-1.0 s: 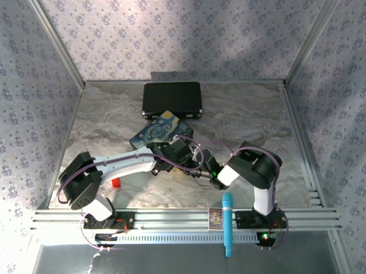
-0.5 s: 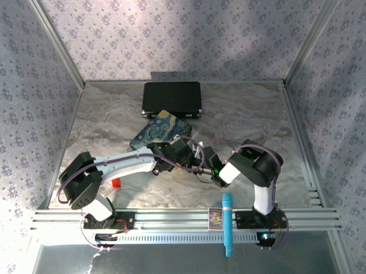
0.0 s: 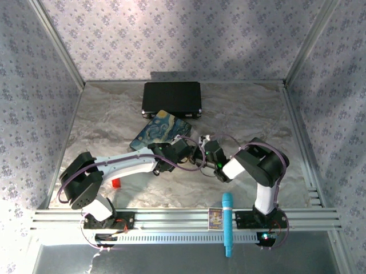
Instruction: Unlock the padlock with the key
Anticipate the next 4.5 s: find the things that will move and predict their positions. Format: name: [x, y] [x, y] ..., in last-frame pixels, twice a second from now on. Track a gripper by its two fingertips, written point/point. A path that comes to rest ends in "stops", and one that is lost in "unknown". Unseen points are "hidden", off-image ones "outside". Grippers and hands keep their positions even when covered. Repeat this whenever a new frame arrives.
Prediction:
Starry Night painted box: [161, 136] [160, 136] [155, 139] [152, 139] [150, 135] [147, 132] [146, 131] [146, 131] [148, 131] [152, 131]
brass padlock: [185, 160] [187, 161] [194, 163] [201, 164] stops
robot's left gripper: [163, 154]/[169, 159] [162, 153]/[169, 159] [148, 157]/[165, 169] [133, 160]/[153, 166] [119, 159]/[141, 160] [115, 149]/[136, 148] [101, 150]/[122, 143] [83, 151]/[104, 142] [88, 142]/[108, 135] [100, 135]/[120, 132]
robot's right gripper: [181, 150]/[182, 151] [183, 155]/[184, 156] [193, 163]/[194, 164] [201, 166]/[204, 167] [202, 167]/[208, 168] [204, 163]/[216, 164] [219, 139]/[239, 142] [253, 138]/[273, 144] [252, 131]/[271, 135] [247, 130]/[266, 132]

